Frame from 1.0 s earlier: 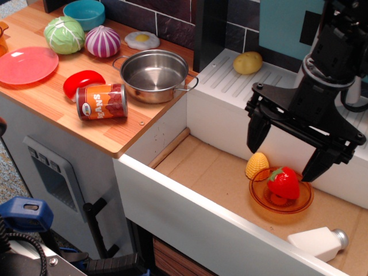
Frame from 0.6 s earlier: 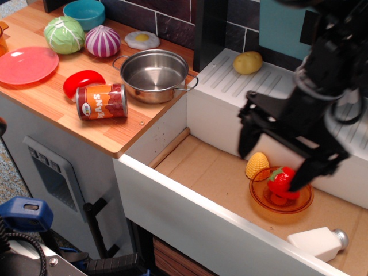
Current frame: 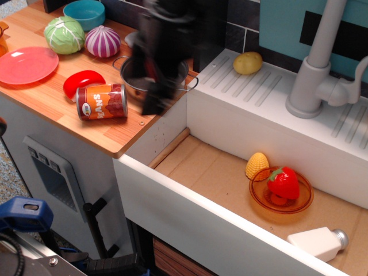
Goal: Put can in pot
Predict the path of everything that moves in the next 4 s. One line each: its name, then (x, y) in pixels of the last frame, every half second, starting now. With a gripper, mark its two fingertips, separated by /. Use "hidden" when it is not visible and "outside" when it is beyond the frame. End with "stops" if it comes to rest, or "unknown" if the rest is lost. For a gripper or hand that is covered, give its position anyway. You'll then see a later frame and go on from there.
orange beans can: (102, 102) (102, 102) (102, 102) (102, 101) (101, 109) (104, 99) (130, 39) (147, 25) (165, 57)
black robot gripper: (137, 91)/(147, 113) (115, 72)/(116, 98) (109, 80)/(111, 107) (106, 84)/(108, 111) (110, 98)/(114, 126) (116, 92)/(120, 119) (140, 39)/(144, 64) (146, 21)/(153, 43) (144, 25)/(159, 43)

